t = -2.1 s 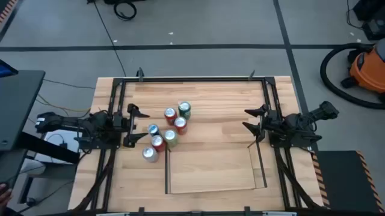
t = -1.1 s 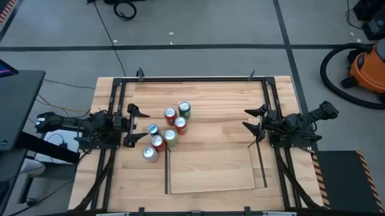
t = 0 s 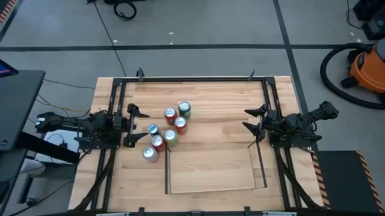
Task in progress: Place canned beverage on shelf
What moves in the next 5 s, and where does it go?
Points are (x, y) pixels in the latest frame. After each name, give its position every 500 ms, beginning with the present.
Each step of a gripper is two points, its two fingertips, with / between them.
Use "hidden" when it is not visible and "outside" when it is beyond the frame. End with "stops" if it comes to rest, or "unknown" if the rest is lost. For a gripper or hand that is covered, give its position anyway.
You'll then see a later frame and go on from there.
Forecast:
robot's left gripper: (150, 117)/(148, 134) (150, 117)/(148, 134) (150, 117)/(148, 134) (150, 117)/(148, 134) (149, 113)/(146, 128) (145, 109)/(145, 126) (148, 107)/(146, 122) (161, 106)/(161, 122) (162, 106)/(164, 121) (159, 108)/(162, 122) (159, 109)/(161, 123)
robot's right gripper: (242, 122)/(244, 110) (242, 122)/(244, 110) (242, 122)/(244, 110) (242, 122)/(244, 110) (245, 116)/(247, 106) (250, 111)/(252, 101) (249, 104)/(254, 94) (233, 104)/(239, 93) (209, 108)/(215, 95) (195, 114)/(197, 100) (184, 127)/(183, 111)

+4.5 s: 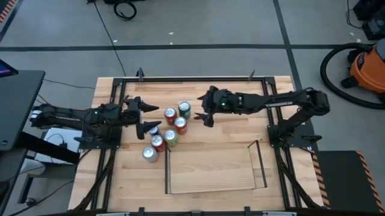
red-orange soda can: (181, 125) (181, 125) (181, 125) (181, 125) (184, 127) (191, 130) (199, 134) (212, 146) (222, 154) (230, 156) (233, 155)
robot's left gripper: (159, 108)/(162, 122) (159, 109)/(161, 123) (159, 110)/(161, 123) (159, 110)/(161, 123) (159, 109)/(161, 123) (157, 102)/(161, 118) (156, 99)/(160, 116) (158, 102)/(160, 120) stops
robot's right gripper: (195, 114)/(197, 100) (184, 127)/(183, 111) (179, 129)/(177, 113) (180, 130)/(179, 116) (180, 127)/(180, 115) (181, 122)/(185, 111) (193, 131)/(200, 120) (206, 147)/(216, 138) (217, 154)/(227, 144) (227, 154)/(237, 145) (233, 155)/(245, 146)

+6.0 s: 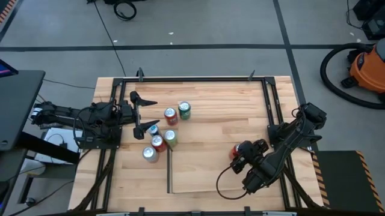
robot's left gripper: (158, 103)/(160, 120) (158, 103)/(160, 120) (158, 103)/(160, 120) (158, 103)/(160, 121) (158, 103)/(160, 121) (158, 104)/(160, 121) (156, 117)/(153, 134) (155, 125)/(151, 142) (154, 130)/(149, 147) stops
robot's right gripper: (234, 153)/(245, 145) (234, 156)/(245, 147) (234, 157)/(247, 147) (233, 153)/(246, 146) (235, 152)/(248, 145) (234, 149)/(247, 142) (218, 138)/(230, 128) (190, 127)/(198, 116) (180, 111)/(186, 99) (179, 110)/(185, 99) (181, 111)/(187, 102)

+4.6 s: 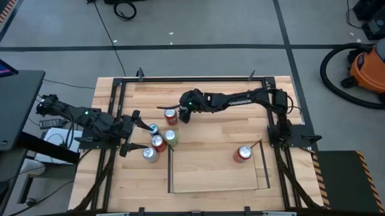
dark green soda can: hidden hidden hidden hidden (209, 160) (216, 166) (224, 173) (232, 179) (237, 179) (242, 179) (246, 179)
robot's left gripper: (154, 130)/(149, 147) (154, 129)/(150, 146) (154, 125)/(151, 142) (154, 121)/(152, 139) (154, 111)/(154, 129) (152, 101)/(155, 120) (152, 98)/(154, 117) (156, 102)/(157, 119) (166, 117)/(165, 135) (169, 126)/(165, 144) (170, 127)/(167, 146)
robot's right gripper: (179, 111)/(186, 100) (182, 112)/(188, 103) (186, 114)/(194, 105) (194, 133)/(203, 124) (200, 156)/(208, 145) (207, 169)/(214, 157) (210, 174)/(218, 162) (226, 183)/(234, 170) (235, 183)/(242, 170) (240, 182)/(248, 170) (240, 180)/(249, 169)

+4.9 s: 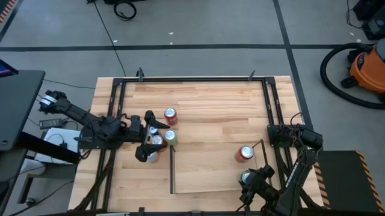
robot's left gripper: (170, 127)/(167, 145) (171, 129)/(168, 147) (171, 129)/(168, 147) (171, 129)/(168, 147) (171, 129)/(168, 147) (171, 129)/(168, 147) (171, 130)/(168, 148) (169, 139)/(164, 157) stops
robot's right gripper: (240, 180)/(249, 169) (239, 177)/(249, 166) (236, 177)/(246, 167) (236, 178)/(247, 167) (235, 176)/(248, 165) (229, 178)/(240, 164) (227, 189)/(230, 171) (233, 189)/(228, 174) (235, 187)/(230, 174) (236, 182)/(231, 169) (235, 173)/(232, 160)

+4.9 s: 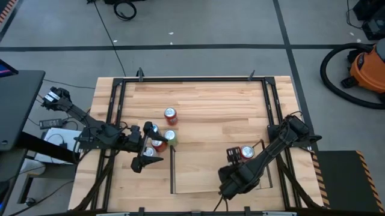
robot's left gripper: (168, 140)/(164, 159) (168, 141)/(163, 159) (168, 141)/(164, 159) (168, 141)/(164, 159) (168, 140)/(164, 159) (168, 140)/(164, 159) (168, 135)/(165, 154) (168, 130)/(169, 148) (160, 123)/(163, 140) (154, 115)/(159, 131) (148, 104)/(154, 120)
robot's right gripper: (235, 174)/(232, 160) (233, 176)/(230, 163) (237, 182)/(233, 169) (237, 177)/(234, 164) (236, 173)/(233, 160) (230, 171)/(228, 158) (208, 159)/(209, 147) (185, 136)/(185, 123) (175, 123)/(176, 111) (168, 115)/(171, 100) (163, 114)/(166, 99)

